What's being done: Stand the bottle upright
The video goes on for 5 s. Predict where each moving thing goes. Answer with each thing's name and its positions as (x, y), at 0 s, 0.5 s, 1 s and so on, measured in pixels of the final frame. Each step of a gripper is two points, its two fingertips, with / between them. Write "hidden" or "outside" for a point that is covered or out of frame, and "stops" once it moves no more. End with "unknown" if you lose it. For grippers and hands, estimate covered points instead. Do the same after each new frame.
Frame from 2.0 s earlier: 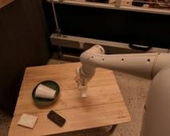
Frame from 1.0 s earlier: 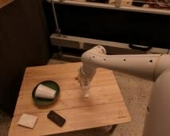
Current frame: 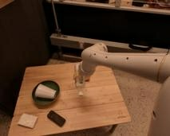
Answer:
clear plastic bottle: (80, 79) (78, 78) (78, 78) (77, 79) (78, 82) (81, 85) (81, 85) (81, 85) (82, 86) (82, 87) (82, 88)
robot's right gripper: (80, 77)/(82, 77) (79, 76)/(80, 77) (78, 77)/(79, 78) (78, 79)/(79, 79) (79, 82)/(80, 83) (81, 85)/(82, 86) (81, 85)/(82, 86) (82, 85)/(83, 86) (82, 88)/(83, 89) (80, 89)/(80, 90) (82, 89)/(83, 90)

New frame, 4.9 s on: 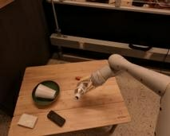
robot's right gripper: (82, 89)/(83, 89) (80, 88)/(81, 89) (79, 87)/(79, 88) (79, 88)/(79, 89) (79, 88)/(79, 90) (80, 89)/(81, 90) (82, 90)/(82, 91) (83, 90)/(83, 92) (83, 91)/(83, 92) (83, 91)/(84, 93) (84, 92)/(84, 93)

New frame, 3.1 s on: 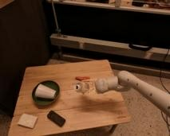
clear plastic bottle: (82, 88) (82, 88) (83, 88) (83, 89) (84, 89) (84, 90) (84, 90) (85, 90) (85, 91) stops
robot's right gripper: (82, 90)/(82, 91) (83, 90)/(83, 91) (83, 91)/(83, 92) (84, 91)/(84, 93) (84, 92)/(84, 93) (84, 92)/(84, 94) stops

